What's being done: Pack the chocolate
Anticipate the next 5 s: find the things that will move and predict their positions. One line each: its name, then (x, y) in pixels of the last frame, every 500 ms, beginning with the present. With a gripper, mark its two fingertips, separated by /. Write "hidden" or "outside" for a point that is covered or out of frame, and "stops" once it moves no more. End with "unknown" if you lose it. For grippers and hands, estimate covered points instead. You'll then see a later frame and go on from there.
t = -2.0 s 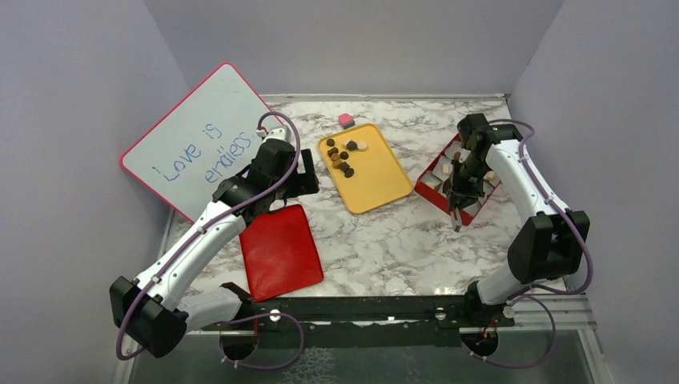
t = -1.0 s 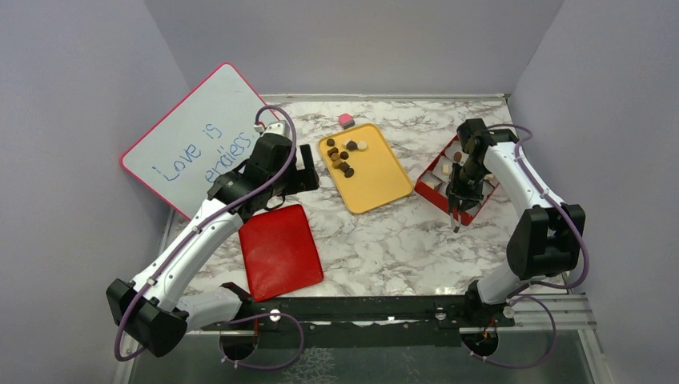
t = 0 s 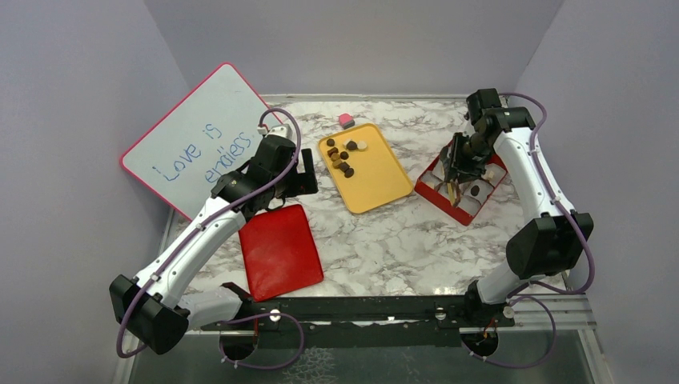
metal tongs with black tips: (451, 174) (450, 187) (458, 187) (456, 187) (457, 187) (458, 187) (458, 185) (456, 176) (451, 179) (452, 181) (454, 186)
robot's right gripper: (446, 180)/(455, 182) (447, 196)/(457, 198) (453, 197)/(463, 200) (452, 198)/(461, 201) (453, 199)/(460, 201) (454, 200)/(460, 202) (455, 200)/(461, 201) (448, 186)/(454, 188) (445, 191)/(451, 193) (447, 193)/(453, 195) (449, 199)/(455, 201)

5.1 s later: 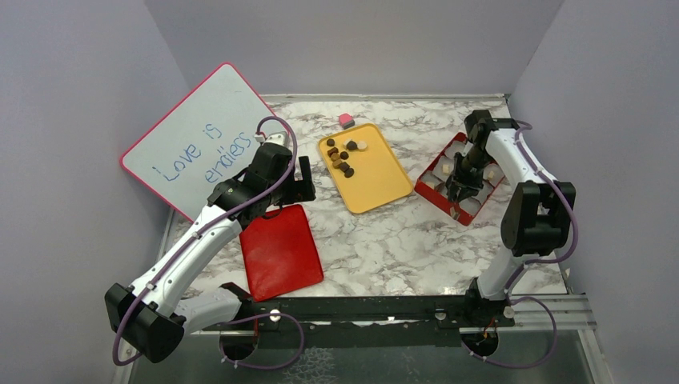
metal tongs with black tips: (454, 187) (451, 174) (399, 178) (382, 172) (378, 169) (374, 169) (372, 168) (371, 165) (370, 163) (372, 159) (391, 166)
robot's right gripper: (450, 200)/(456, 201) (450, 180)/(457, 182) (397, 183)/(405, 182) (380, 180)/(389, 177) (376, 172)/(384, 168) (374, 176)/(382, 172) (372, 173)/(381, 169) (371, 171)/(379, 167) (370, 167)/(376, 164) (372, 165)/(377, 163) (382, 166)/(387, 165)

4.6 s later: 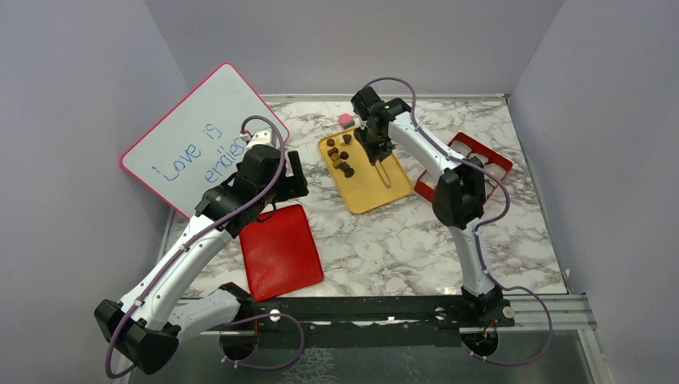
metal tongs with black tips: (373, 158) (397, 169) (427, 181) (453, 196) (468, 204) (472, 204) (473, 205) (473, 198) (451, 188) (415, 198) (390, 221)
robot's left gripper: (272, 187)/(305, 181) (276, 188)/(308, 182) (278, 191)/(310, 186) (278, 191)/(311, 186) (279, 192)/(311, 187) (279, 193)/(311, 188) (279, 193)/(311, 188) (277, 194)/(309, 189) (279, 195)/(310, 190) (277, 197)/(309, 190) (264, 204)/(297, 198)
robot's right gripper: (373, 163)/(378, 161) (391, 172)/(396, 171) (434, 187)/(439, 188) (458, 206)/(463, 208) (466, 212)/(471, 214) (467, 216)/(473, 218) (467, 217)/(476, 221) (468, 208)/(477, 212) (458, 191)/(468, 194) (409, 199)/(419, 198) (389, 241)/(397, 238)

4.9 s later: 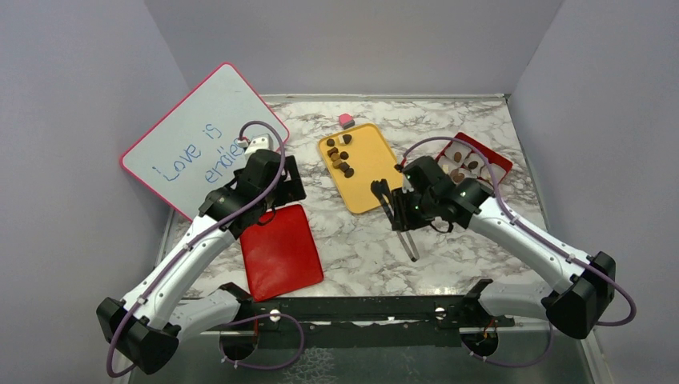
red box lid: (280, 252) (280, 252) (280, 252) (280, 252) (280, 252) (280, 252) (280, 252) (279, 252) (274, 251) (269, 247) (276, 233)
metal tongs with black tips: (394, 219) (373, 231) (360, 241) (362, 245) stops
robot's left gripper: (268, 194)/(301, 186) (265, 209)/(298, 205) (263, 210)/(295, 204) (260, 216)/(291, 207) (266, 224)/(292, 211) (285, 209)/(299, 205) (296, 207)/(306, 206) (299, 211)/(306, 210) (303, 209)/(303, 209) (303, 203)/(303, 203) (297, 190)/(297, 190)
robot's right gripper: (394, 227)/(402, 224) (375, 251)/(383, 246) (360, 254)/(367, 247) (365, 255)/(373, 246) (372, 259)/(383, 242) (359, 248)/(379, 224) (353, 253)/(372, 229) (353, 254)/(372, 231) (352, 255)/(371, 232) (342, 244)/(357, 218) (319, 233)/(337, 219)

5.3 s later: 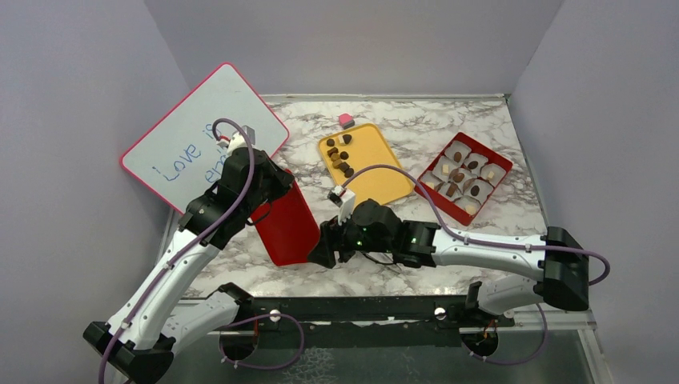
red box lid: (283, 219) (288, 212) (290, 214) (293, 221) (294, 195) (296, 163) (294, 148) (297, 147) (313, 150) (327, 154) (335, 170)
robot's left gripper: (292, 175)/(292, 175) (289, 172)/(289, 172) (290, 173)/(290, 173) (294, 181)/(294, 181) (299, 180)/(299, 180) (282, 162)/(301, 147) (288, 149)/(301, 140) (288, 147)/(289, 146) (288, 149)/(288, 148) (305, 165)/(305, 165) (309, 182)/(310, 183)
robot's right gripper: (308, 256)/(320, 246) (316, 251)/(329, 237) (322, 251)/(334, 237) (323, 252)/(335, 239) (322, 246)/(323, 244) (330, 190)/(332, 188) (327, 178)/(329, 176) (319, 188)/(334, 173) (317, 205)/(338, 177) (355, 174)/(370, 158) (374, 182)/(377, 166)

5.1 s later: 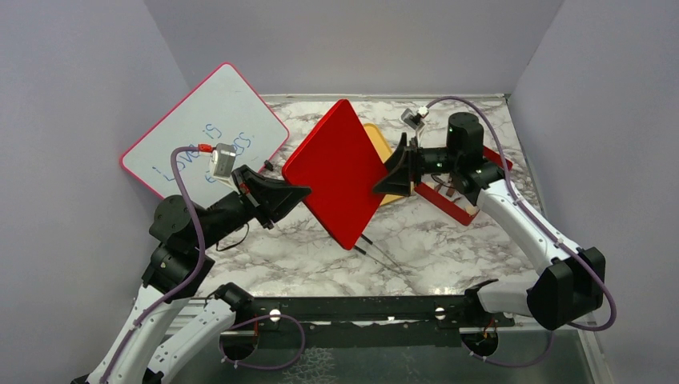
red box lid: (337, 174) (336, 176) (333, 172) (357, 145) (399, 127) (435, 142) (463, 154) (463, 160) (465, 163) stops
robot's left gripper: (310, 184)/(310, 184) (305, 186)/(306, 187) (270, 168)/(297, 181) (275, 169)/(305, 177) (304, 184)/(332, 189) (323, 183)/(347, 186) (366, 152)/(383, 152) (401, 158)/(414, 158) (409, 167)/(425, 167) (415, 168)/(426, 170) (417, 170)/(425, 172)
robot's right gripper: (374, 189)/(374, 176) (381, 200)/(379, 197) (381, 204)/(381, 202) (383, 173)/(384, 173) (412, 157)/(414, 158) (452, 166)/(453, 168) (458, 178)/(459, 179) (461, 184)/(462, 186) (465, 186)/(465, 188) (465, 188)/(466, 191) (466, 191)/(469, 201)

